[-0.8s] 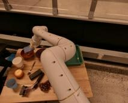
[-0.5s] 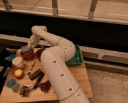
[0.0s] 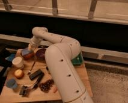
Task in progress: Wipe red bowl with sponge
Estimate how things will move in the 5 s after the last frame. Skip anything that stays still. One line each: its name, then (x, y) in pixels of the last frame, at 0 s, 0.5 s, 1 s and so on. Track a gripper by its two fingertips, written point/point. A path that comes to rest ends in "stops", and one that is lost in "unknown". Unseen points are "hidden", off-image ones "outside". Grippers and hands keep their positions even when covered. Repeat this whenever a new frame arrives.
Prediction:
blue sponge: (26, 52) (25, 52) (24, 52) (23, 52) (22, 52) (22, 51) (23, 52) (26, 51) (23, 50) (22, 50) (25, 48)
robot's right gripper: (32, 49)/(33, 49) (37, 48)/(37, 48) (32, 47)/(32, 47) (32, 50)/(32, 50) (37, 48)/(37, 48) (30, 46)/(31, 46) (29, 49)/(30, 49) (35, 48)/(35, 48) (29, 47)/(30, 47) (30, 50)/(31, 50) (33, 46)/(33, 46)

